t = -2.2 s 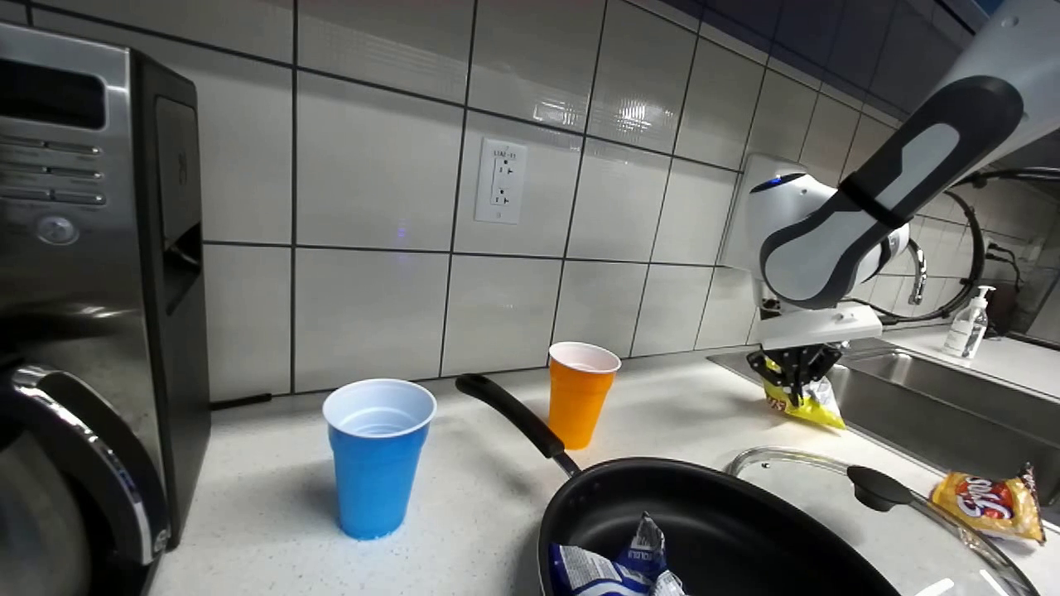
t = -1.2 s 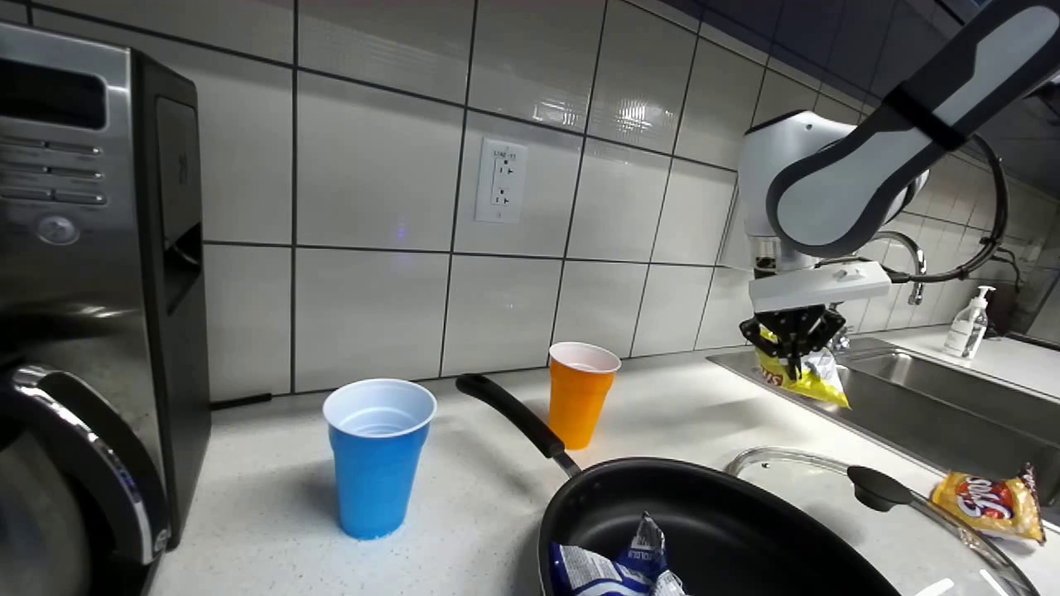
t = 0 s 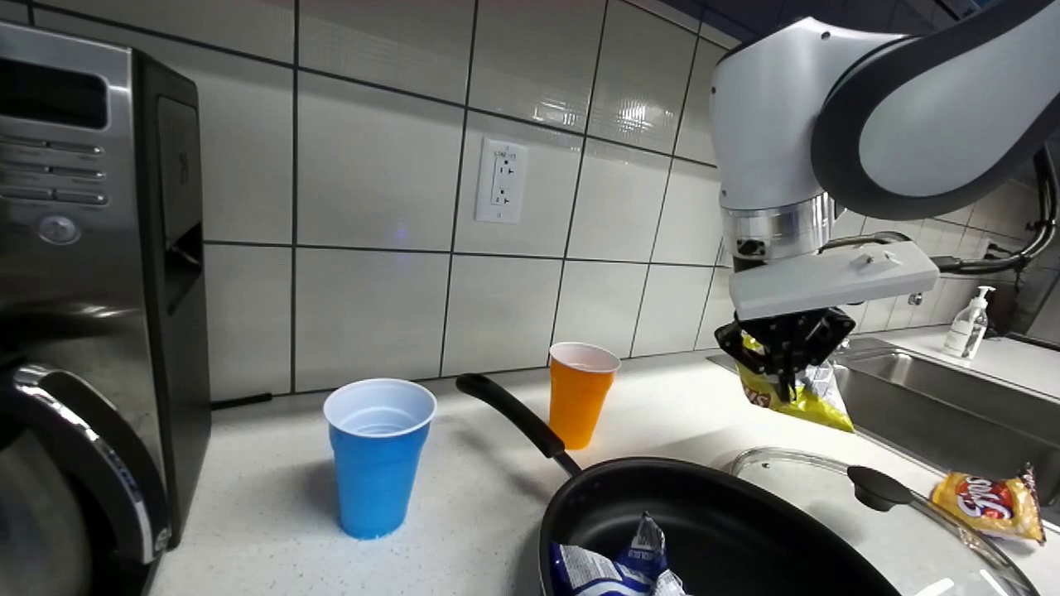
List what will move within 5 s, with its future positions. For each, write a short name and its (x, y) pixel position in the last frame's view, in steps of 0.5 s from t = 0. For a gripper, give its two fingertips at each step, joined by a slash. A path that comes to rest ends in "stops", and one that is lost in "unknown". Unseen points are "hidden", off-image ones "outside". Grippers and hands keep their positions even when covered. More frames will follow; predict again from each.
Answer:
yellow chip bag: (792, 386) (760, 390) (734, 407) (706, 448) (685, 481) (682, 514) (671, 537) (677, 543) (694, 546) (689, 531) (684, 520)
gripper: (785, 397)/(784, 397) (755, 404)/(754, 404) (731, 423)/(729, 423) (704, 461)/(702, 462) (673, 493)/(671, 493) (655, 530)/(654, 530) (644, 556)/(643, 557) (652, 562)/(651, 563) (679, 564)/(663, 570) (694, 519)/(624, 545) (691, 468)/(598, 495)

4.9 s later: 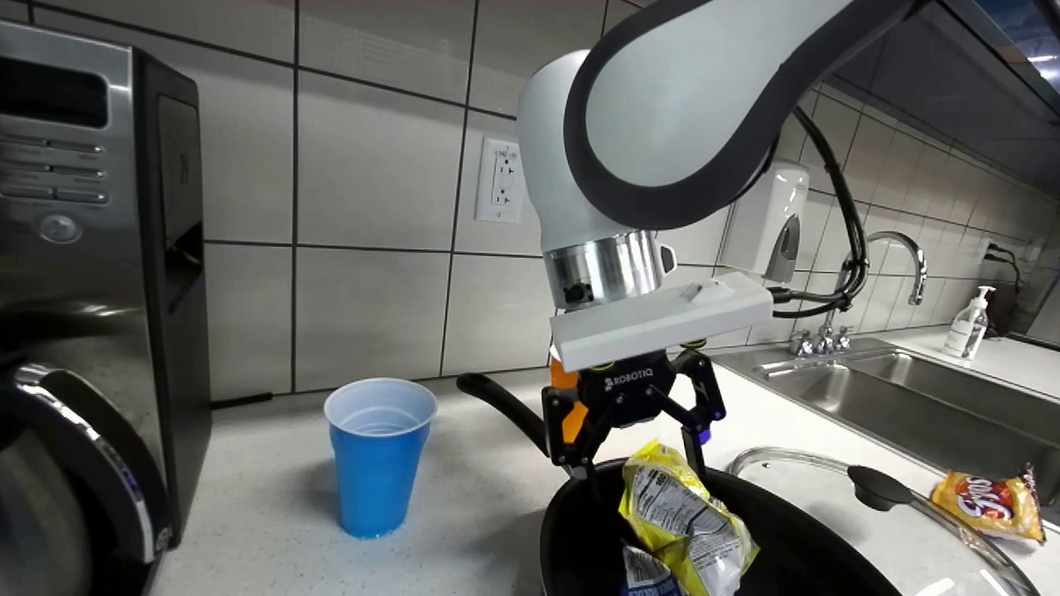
gripper: (692, 473)/(599, 501) (694, 439)/(603, 461) (707, 410)/(617, 423) (740, 408)/(649, 413) (810, 414)/(712, 409) (896, 421)/(793, 404) (903, 423)/(799, 405) (904, 424)/(800, 406) (941, 418)/(836, 397) (1018, 421)/(907, 393) outside/(967, 397)

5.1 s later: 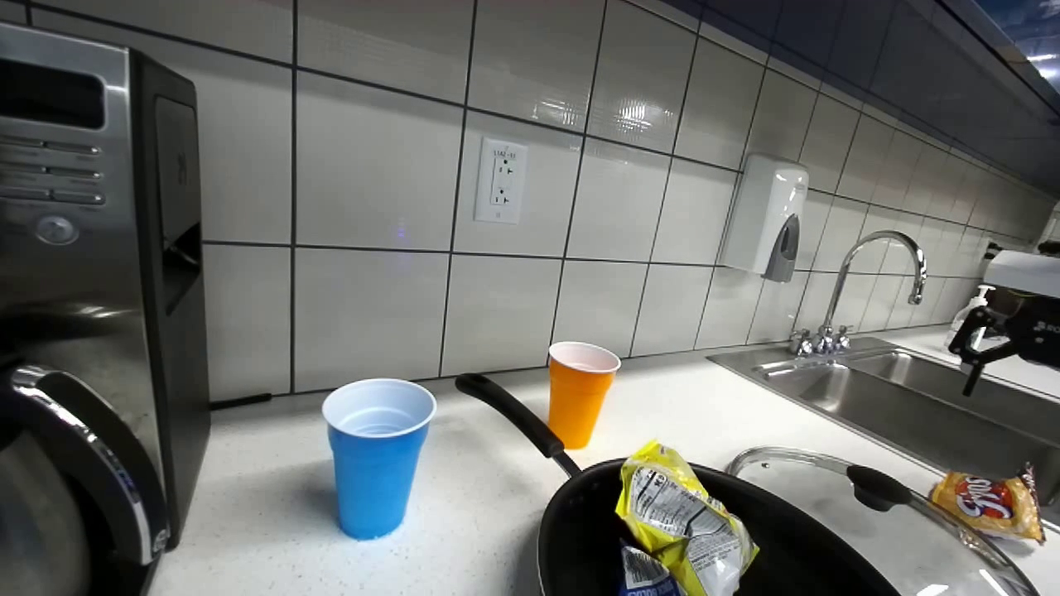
orange Fritos bag: (989, 503) (989, 503) (989, 503) (989, 503) (989, 503) (986, 502) (980, 492) (967, 466) (942, 428) (900, 396) (850, 390)
gripper: outside/(973, 396) outside/(1001, 411) outside/(998, 434) outside/(991, 446) outside/(984, 466) (1035, 496)/(999, 480) (1004, 479)/(1002, 478) (998, 445)/(996, 444) (973, 406)/(971, 405) (918, 371)/(917, 370) (864, 365)/(863, 364)

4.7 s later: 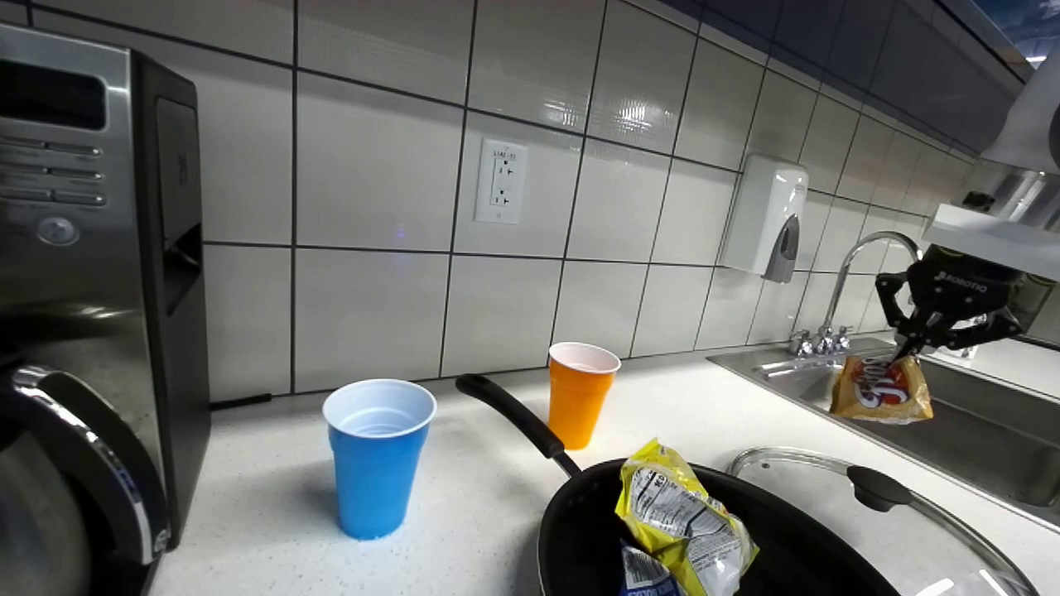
yellow chip bag: (684, 520) (684, 520) (684, 520) (684, 520) (674, 519) (664, 517) (656, 517) stops
orange Fritos bag: (881, 387) (836, 393) (815, 433) (816, 504) (805, 540) (793, 575) (784, 590) stops
gripper: (900, 364)/(898, 364) (848, 368)/(847, 367) (809, 396)/(808, 396) (806, 453)/(804, 452) (815, 522)/(813, 522) (801, 559)/(799, 559) (778, 559)/(777, 559) (784, 511)/(736, 503) (820, 440)/(732, 421) (856, 429)/(767, 416) (883, 436)/(805, 437)

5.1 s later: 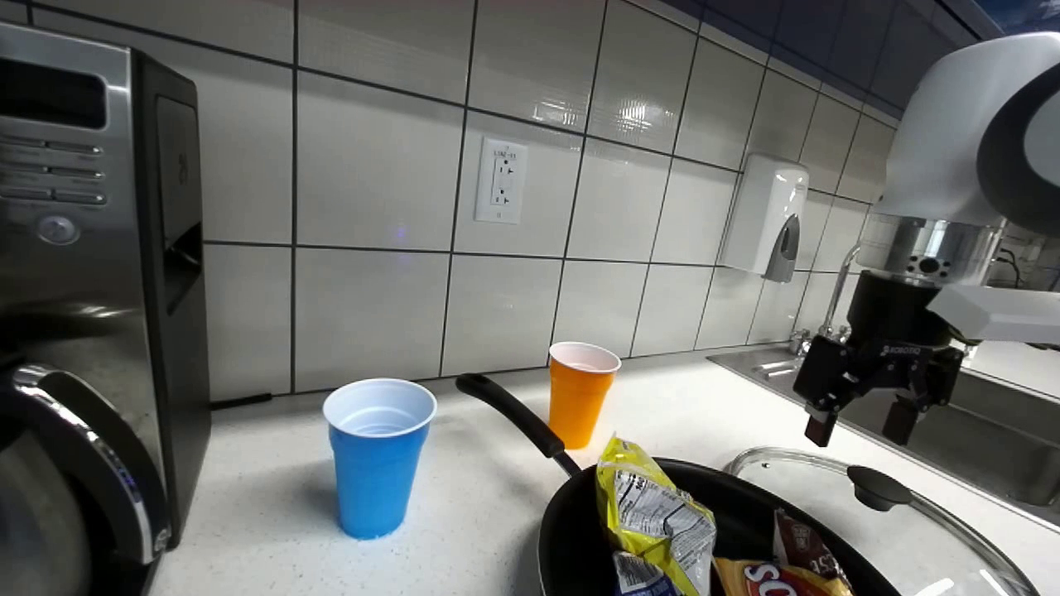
glass lid with black knob: (878, 530) (878, 530) (878, 530) (878, 530) (878, 530) (878, 530) (878, 530) (879, 530) (884, 522) (896, 503) (907, 491)
gripper: (890, 440)/(818, 442) (922, 457)/(869, 464) (921, 458)/(868, 467) (929, 461)/(875, 469) (923, 465)/(870, 474) (910, 481)/(859, 492) (901, 485)/(856, 496) (893, 488)/(859, 497) (892, 480)/(861, 491) (899, 446)/(874, 457) (910, 431)/(890, 443)

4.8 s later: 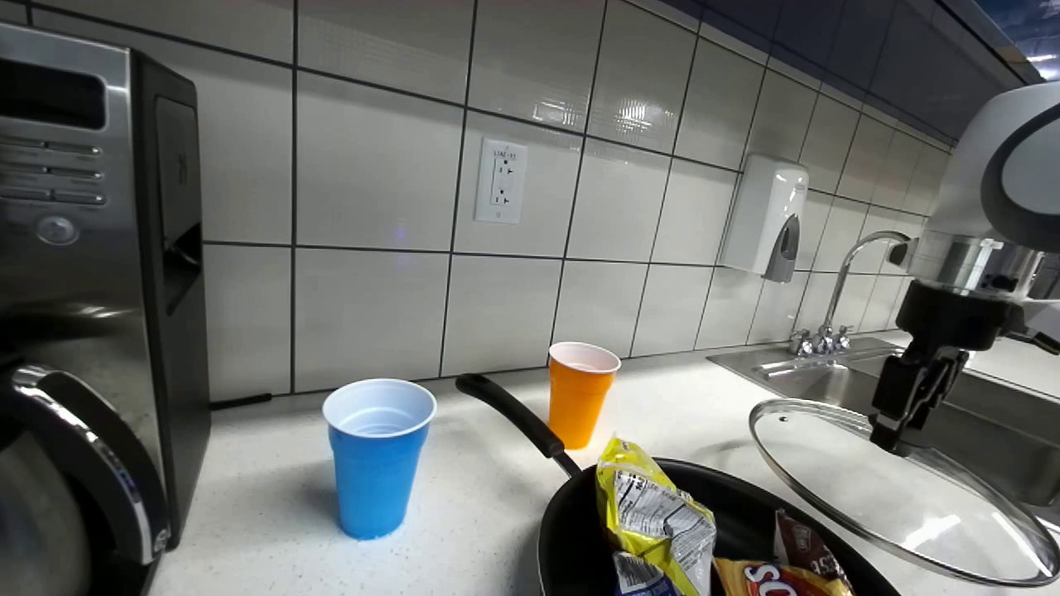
glass lid with black knob: (904, 490) (912, 492) (895, 493) (857, 487) (803, 487) (749, 498) (717, 516) (719, 537) (726, 545) (730, 550) (730, 555)
gripper: (906, 434)/(884, 445) (913, 429)/(894, 442) (889, 426)/(876, 442) (850, 415)/(841, 434) (796, 408)/(788, 430) (742, 419)/(733, 443) (710, 431)/(703, 460) (709, 454)/(706, 489) (714, 457)/(713, 493) (718, 462)/(718, 500) (719, 468)/(720, 508)

